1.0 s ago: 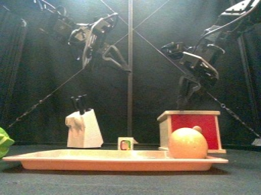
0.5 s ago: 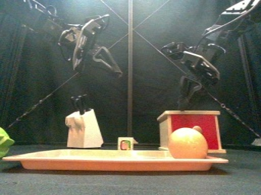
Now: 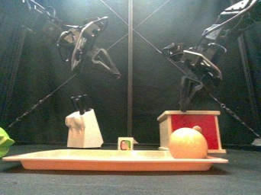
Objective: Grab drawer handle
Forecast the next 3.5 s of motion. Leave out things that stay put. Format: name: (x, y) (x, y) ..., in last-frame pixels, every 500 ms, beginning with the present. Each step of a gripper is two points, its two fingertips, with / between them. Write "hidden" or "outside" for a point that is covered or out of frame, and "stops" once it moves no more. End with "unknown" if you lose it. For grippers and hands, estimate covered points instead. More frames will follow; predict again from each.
left gripper: (120, 77)/(118, 78) (119, 78)/(118, 79) (127, 76)/(125, 77) (143, 84)/(141, 85) (155, 96)/(153, 96) (159, 103)/(157, 103) (165, 109)/(162, 110) (166, 110)/(163, 111)
right gripper: (182, 110)/(184, 111) (193, 114)/(195, 114) (196, 115)/(199, 115) (196, 116)/(201, 116) (192, 125)/(210, 124) (189, 129)/(207, 130) (188, 130)/(206, 131) (186, 132)/(205, 134)

